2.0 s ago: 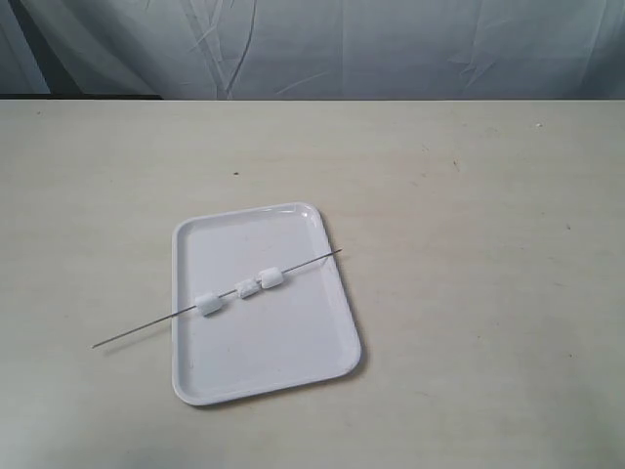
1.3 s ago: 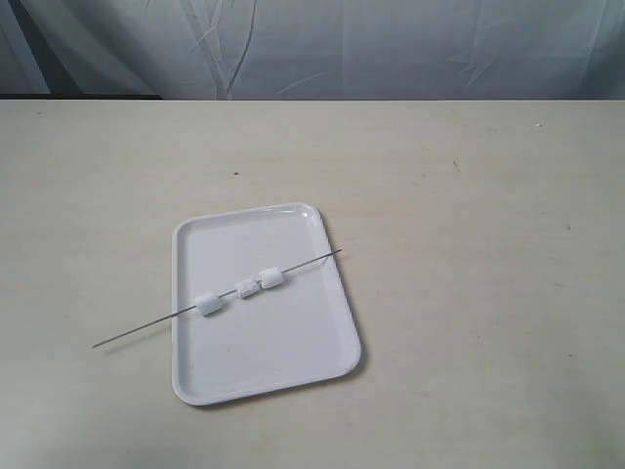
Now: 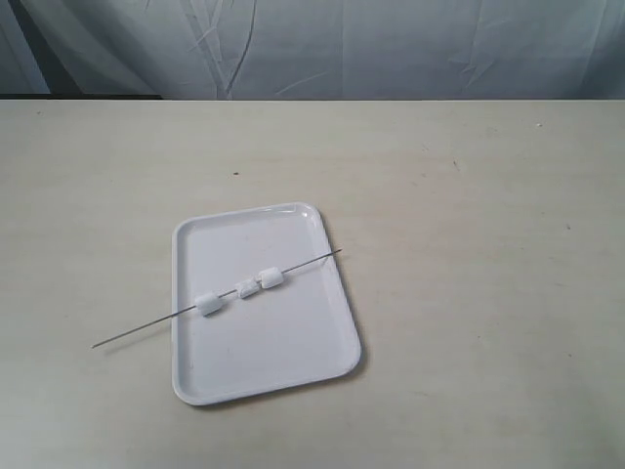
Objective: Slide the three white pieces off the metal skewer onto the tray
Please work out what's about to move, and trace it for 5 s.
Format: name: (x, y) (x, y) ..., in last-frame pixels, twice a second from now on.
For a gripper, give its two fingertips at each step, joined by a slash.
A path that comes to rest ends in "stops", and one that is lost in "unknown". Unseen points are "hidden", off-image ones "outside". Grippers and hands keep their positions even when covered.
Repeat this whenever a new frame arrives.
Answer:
metal skewer: (218, 298) (218, 298) (218, 298) (218, 298) (218, 298) (218, 298) (218, 298) (218, 299) (221, 302) (206, 291) (180, 349)
white marshmallow: (270, 278) (270, 278) (270, 278) (270, 278) (270, 278) (270, 278) (270, 278) (271, 278) (274, 281) (263, 257) (241, 300)
small white marshmallow: (247, 287) (247, 287) (247, 287) (247, 287) (247, 287) (247, 287) (247, 287) (248, 288) (250, 291) (239, 272) (216, 320)
white marshmallow: (208, 304) (208, 304) (208, 304) (208, 304) (208, 304) (208, 304) (208, 304) (209, 305) (211, 308) (200, 296) (175, 352)
left gripper: outside outside outside (98, 373)/(119, 320) (104, 371)/(126, 324) (115, 368)/(138, 332) (126, 364)/(150, 340) (131, 372)/(151, 349) (129, 372)/(147, 344) (122, 358)/(134, 342) (100, 430)/(105, 416)

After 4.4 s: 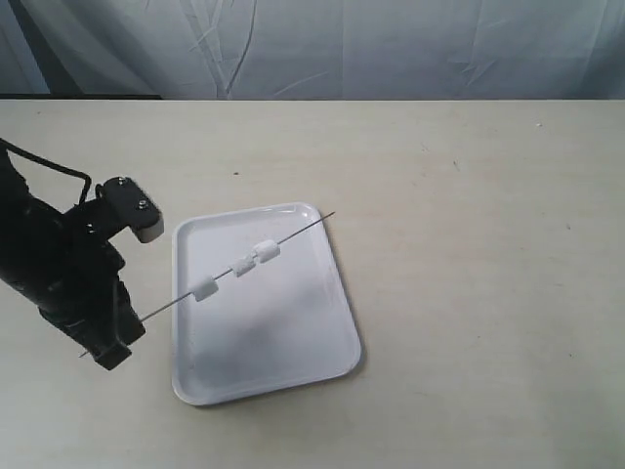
metal skewer: (209, 283) (183, 341) (195, 324) (200, 312) (202, 307) (190, 305) (190, 303) (183, 322) (171, 352) (178, 366) (183, 376)
white marshmallow: (266, 251) (244, 294) (253, 253) (250, 230) (244, 218) (229, 218) (227, 217) (217, 239) (201, 273) (210, 287) (216, 296)
small white marshmallow: (242, 266) (220, 313) (232, 280) (233, 261) (230, 251) (215, 251) (214, 249) (205, 270) (190, 303) (199, 316) (205, 325)
white marshmallow: (203, 288) (178, 345) (196, 322) (202, 309) (203, 304) (191, 301) (191, 300) (184, 320) (171, 351) (178, 365) (182, 376)
left gripper: (125, 349)/(138, 332) (103, 421)/(109, 406) (139, 421)/(143, 406) (158, 416)/(161, 402) (170, 416)/(172, 402) (161, 411)/(163, 396) (163, 408)/(166, 394) (158, 430)/(161, 415) (148, 460)/(151, 445) (151, 466)/(154, 460) (152, 467)/(155, 467)
right gripper: outside outside outside outside (366, 262)/(375, 267) (318, 258)/(326, 262) (272, 249)/(286, 238) (251, 265)/(265, 241) (240, 292)/(250, 260) (215, 285)/(242, 254) (203, 289)/(237, 254)

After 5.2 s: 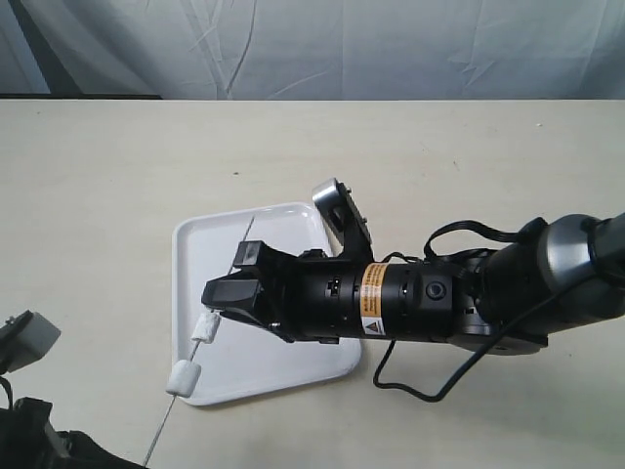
metal skewer: (184, 378) (186, 379) (185, 375) (184, 393) (188, 435) (187, 443) (178, 391) (185, 370) (187, 348) stops
white marshmallow: (217, 297) (221, 298) (221, 280) (234, 257) (268, 254) (279, 233) hidden (298, 221) stops
small white marshmallow: (205, 326) (209, 327) (204, 325) (204, 345) (213, 386) (212, 398) (198, 344) (206, 322) (208, 300) (209, 296) (211, 290)
white marshmallow: (183, 378) (186, 379) (185, 374) (184, 392) (188, 435) (187, 443) (178, 390) (185, 370) (187, 347) stops
left gripper: (151, 467)/(154, 467) (154, 467)/(157, 467) (160, 467)/(163, 467) (146, 467)/(149, 467) outside outside outside outside (137, 467)/(140, 467) stops
right gripper: (204, 295)/(236, 256) (207, 296)/(237, 257) (205, 290)/(223, 257) (223, 268)/(206, 240) (266, 261)/(230, 229) (269, 245)/(243, 214) (239, 269)/(218, 237) (196, 286)/(203, 248) (186, 295)/(196, 259) (187, 299)/(192, 260) (186, 293)/(186, 256)

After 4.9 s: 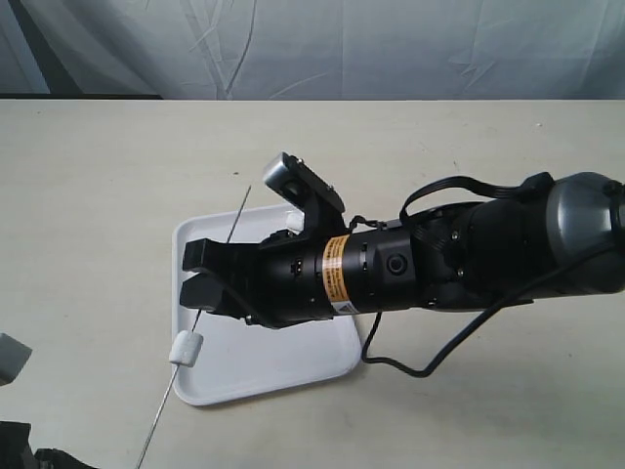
metal skewer: (186, 349) (193, 361) (195, 368) (183, 351) (180, 344) (187, 335) (188, 335) (189, 385) (190, 466) (163, 397) (163, 353)
small white marshmallow: (207, 291) (224, 288) (229, 297) (211, 282) (206, 277) (212, 271) (212, 270) (232, 268) hidden hidden hidden
white marshmallow: (186, 349) (193, 360) (195, 368) (183, 350) (180, 343) (187, 334) (188, 334) (189, 384) (189, 467) (163, 397) (163, 353)
left gripper: (133, 467)/(136, 467) outside outside (141, 467)/(144, 465) (143, 467)/(146, 465) (152, 467)/(155, 459) (153, 467)/(156, 460) outside outside outside outside
right gripper: (182, 294)/(185, 256) (207, 284)/(196, 249) (237, 259)/(213, 228) (199, 269)/(184, 235) (185, 273)/(172, 237) (185, 273)/(172, 237) (192, 276)/(173, 238) (216, 272)/(186, 241) (274, 256)/(229, 227) (234, 265)/(204, 236) (154, 293)/(154, 254)

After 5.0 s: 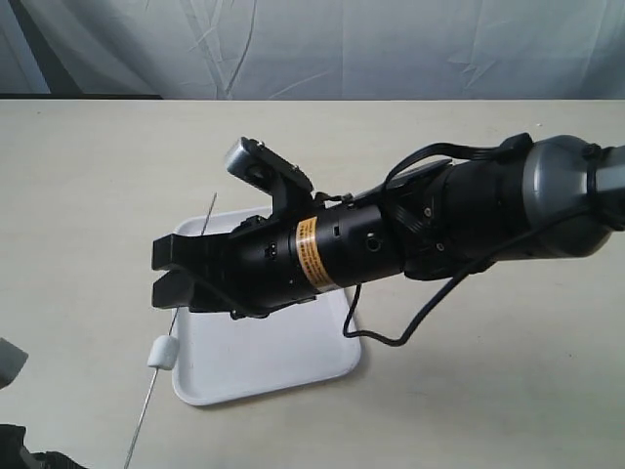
metal skewer: (163, 353) (160, 342) (166, 353) (171, 358) (174, 379) (176, 414) (178, 449) (171, 445) (154, 406) (137, 378) (176, 340)
white marshmallow: (163, 353) (161, 341) hidden hidden hidden hidden hidden (203, 262) (192, 233) stops
left gripper: outside (136, 467)/(139, 467) outside outside outside outside outside outside outside outside (186, 420)/(185, 381)
right gripper: (154, 293)/(154, 254) (170, 337)/(176, 292) (148, 359)/(155, 314) (149, 367)/(148, 322) (174, 338)/(163, 297) (205, 293)/(184, 256) (236, 248)/(206, 215) (221, 248)/(204, 219) (213, 276)/(200, 252) (225, 327)/(266, 285) (242, 379)/(289, 332)

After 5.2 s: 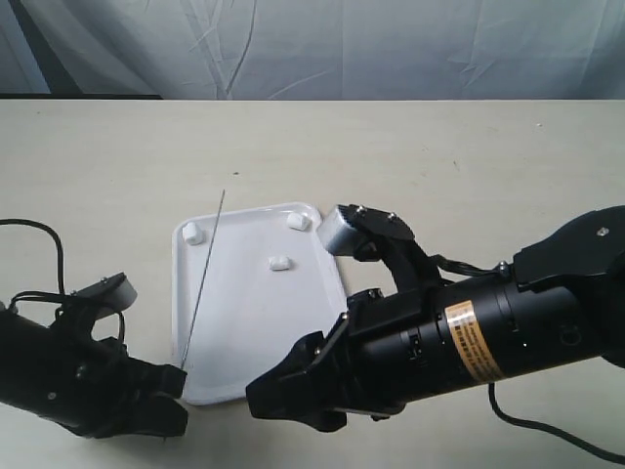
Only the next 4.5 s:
metal skewer: (192, 324) (206, 346) (212, 342) (218, 338) stops
left gripper: (186, 420)/(185, 381) (215, 440)/(194, 386) outside outside outside outside outside outside outside outside
right gripper: (249, 400)/(298, 351) (245, 405)/(296, 354) (290, 374)/(335, 330) (335, 342)/(375, 306) outside outside outside outside outside outside

